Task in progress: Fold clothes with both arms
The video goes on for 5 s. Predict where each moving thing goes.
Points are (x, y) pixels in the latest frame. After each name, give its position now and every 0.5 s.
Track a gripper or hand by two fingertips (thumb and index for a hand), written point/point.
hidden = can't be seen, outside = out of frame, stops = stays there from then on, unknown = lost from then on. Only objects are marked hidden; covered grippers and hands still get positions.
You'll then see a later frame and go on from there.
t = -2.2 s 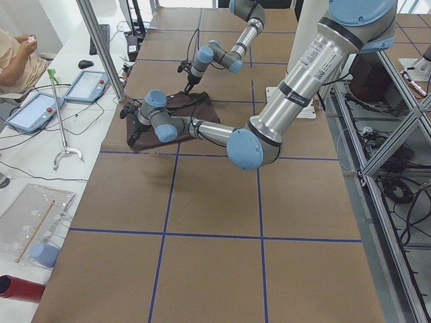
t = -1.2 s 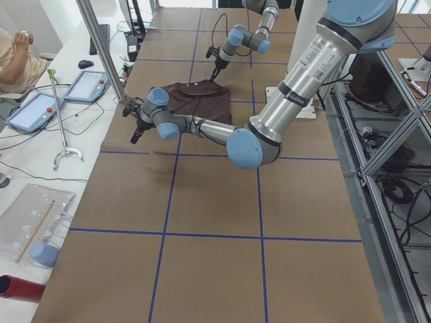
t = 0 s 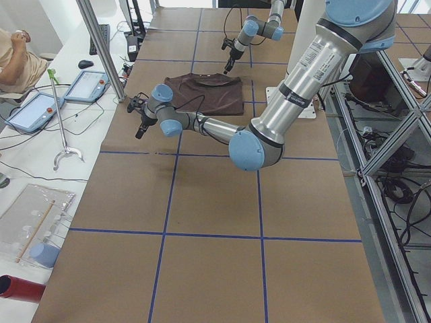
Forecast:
human hand on the left: (19, 33)/(24, 33) (19, 33)/(24, 33) (19, 33)/(23, 33) (18, 33)/(23, 33) (18, 32)/(23, 32) (19, 33)/(24, 33) (21, 33)/(26, 33) (23, 34)/(28, 34) (24, 34)/(29, 33) stops
robot's left gripper: (139, 138)/(147, 125) (147, 136)/(155, 123) (152, 138)/(159, 124) (153, 140)/(159, 126) (153, 141)/(159, 127) (153, 141)/(159, 127) (153, 141)/(159, 127) (153, 141)/(159, 127) (153, 141)/(160, 128) (154, 140)/(160, 126) (178, 124)/(181, 109)
robot's right gripper: (225, 74)/(226, 69) (235, 80)/(233, 72) (238, 82)/(236, 78) (236, 80)/(235, 78) (236, 80)/(234, 78) (237, 82)/(236, 81) (234, 80)/(234, 80) (234, 77)/(234, 77) (236, 75)/(236, 75) (237, 76)/(237, 73) (232, 68)/(232, 63)

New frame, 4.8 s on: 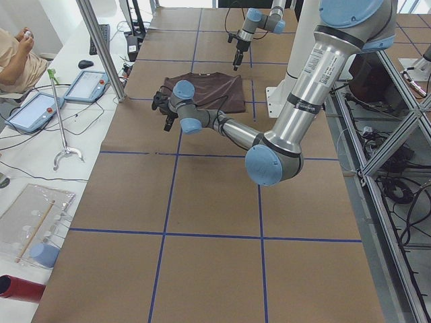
human hand on the left: (27, 34)/(31, 33) (28, 36)/(33, 35) (30, 38)/(34, 37) (31, 40)/(36, 38) (31, 40)/(36, 38) (31, 40)/(36, 38) (34, 42)/(38, 41) (38, 46)/(42, 46) (44, 52)/(48, 53) (48, 57)/(52, 59) (46, 59)/(50, 61)
human hand on the right: (25, 32)/(28, 28) (27, 33)/(30, 31) (28, 35)/(32, 33) (30, 36)/(35, 36) (30, 36)/(35, 36) (30, 36)/(35, 36) (32, 39)/(37, 39) (36, 43)/(41, 44) (42, 49)/(46, 51) (47, 54)/(51, 57) (43, 55)/(46, 58)
robot's left gripper: (165, 129)/(170, 115) (207, 115)/(207, 100) (231, 110)/(229, 102) (241, 113)/(238, 105) (244, 112)/(241, 104) (244, 111)/(240, 104) (243, 110)/(240, 103) (242, 107)/(241, 107) (242, 104)/(242, 104) stops
robot's right gripper: (235, 71)/(234, 66) (227, 63)/(228, 60) (223, 61)/(225, 58) (223, 61)/(225, 58) (223, 61)/(225, 58) (223, 61)/(225, 58) (223, 61)/(225, 58) (223, 61)/(225, 58) (222, 67)/(227, 63) (226, 76)/(231, 70) (229, 80)/(234, 74)

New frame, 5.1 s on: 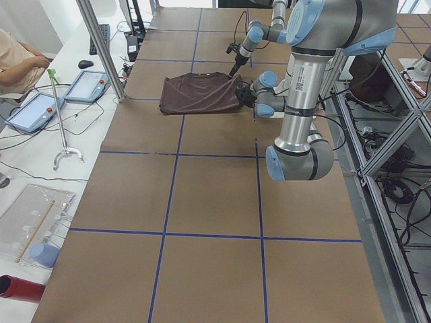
dark brown T-shirt: (201, 94) (201, 94) (201, 94) (202, 94) (203, 95) (204, 96) (207, 96) (218, 97) (219, 100) stops
human hand on the left: (46, 59)/(50, 62) (48, 59)/(52, 59) (44, 57)/(48, 60) (41, 57)/(44, 60) (43, 59)/(46, 62) (44, 60)/(48, 63) (46, 62)/(50, 64) (46, 61)/(49, 63) (47, 59)/(51, 61) (43, 53)/(46, 55) (36, 46)/(40, 49)
human hand on the right: (42, 55)/(45, 58) (44, 56)/(48, 57) (46, 57)/(51, 59) (47, 59)/(53, 60) (48, 59)/(53, 60) (48, 59)/(54, 60) (49, 59)/(54, 60) (49, 58)/(54, 59) (49, 54)/(53, 56) (44, 51)/(48, 52) (38, 47)/(42, 50)
robot's left gripper: (242, 102)/(242, 102) (243, 102)/(242, 102) (243, 101)/(243, 101) (243, 101)/(243, 101) (243, 101)/(243, 100) (243, 99)/(243, 99) (249, 87)/(248, 86) (256, 76)/(255, 76) (236, 85)/(236, 85) (215, 93)/(215, 93) (205, 104)/(205, 104)
robot's right gripper: (229, 80)/(233, 74) (229, 81)/(233, 75) (229, 81)/(233, 76) (229, 81)/(232, 78) (230, 79)/(231, 78) (231, 78)/(231, 78) (234, 71)/(235, 71) (249, 61)/(249, 60) (235, 66)/(236, 66) (215, 74)/(216, 74) (207, 82)/(208, 82)

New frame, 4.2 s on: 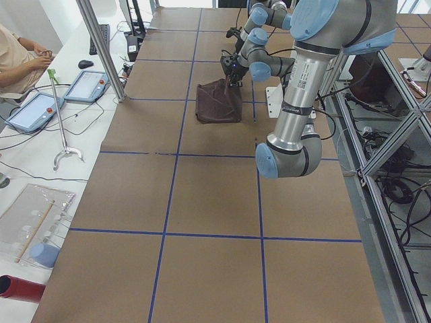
human hand on the left: (47, 59)/(51, 60) (41, 51)/(44, 53) (34, 44)/(38, 47) (28, 38)/(31, 42) (24, 39)/(27, 41) (19, 39)/(23, 40) outside outside outside outside outside
human hand on the right: (48, 53)/(53, 55) (42, 50)/(46, 52) (36, 46)/(40, 49) (31, 43)/(35, 47) (31, 45)/(34, 48) (30, 46)/(33, 49) outside outside outside outside outside
robot's left gripper: (228, 87)/(228, 87) (211, 97)/(210, 96) (205, 106)/(204, 106) (204, 110)/(203, 101) (202, 110)/(202, 97) (202, 110)/(203, 96) stops
robot's right gripper: (228, 67)/(229, 67) (212, 78)/(212, 77) (207, 82)/(207, 82) (207, 84)/(210, 80) (217, 89)/(219, 81) (220, 93)/(220, 83) (216, 94)/(217, 84) (201, 90)/(203, 79) (182, 84)/(185, 73) (189, 82)/(191, 72) (211, 85)/(212, 75)

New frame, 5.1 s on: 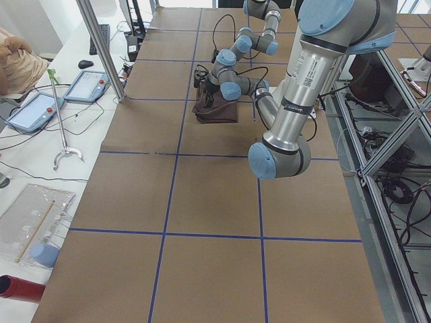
robot's left gripper: (205, 107)/(205, 94) (205, 107)/(205, 93) (205, 107)/(205, 93) (206, 107)/(206, 94) (205, 110)/(205, 97) (202, 117)/(201, 105) (197, 124)/(197, 113) (185, 133)/(186, 122) (176, 137)/(180, 126) (182, 126)/(187, 113) (178, 128)/(187, 116)
robot's right gripper: (214, 86)/(215, 76) (214, 89)/(214, 78) (206, 88)/(207, 77) (188, 88)/(190, 77) (177, 79)/(181, 69) (182, 64)/(184, 55) (184, 62)/(186, 53) (184, 63)/(186, 54) (185, 64)/(187, 54) (187, 56)/(188, 48) (196, 32)/(194, 23)

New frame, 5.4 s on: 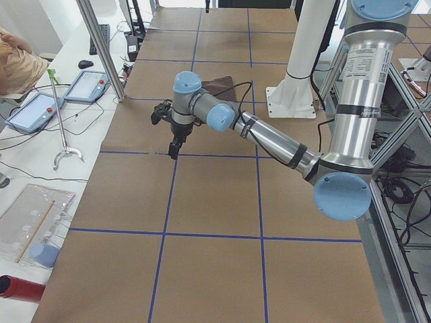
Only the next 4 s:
robot's left gripper: (174, 155)/(183, 140) (177, 191)/(185, 171) (198, 212)/(204, 190) (207, 223)/(213, 201) (216, 232)/(220, 209) (212, 229)/(217, 206) (211, 229)/(216, 205) stops
robot's right gripper: (207, 15)/(206, 6) (215, 5)/outside (223, 6)/outside (226, 7)/(227, 1) stops

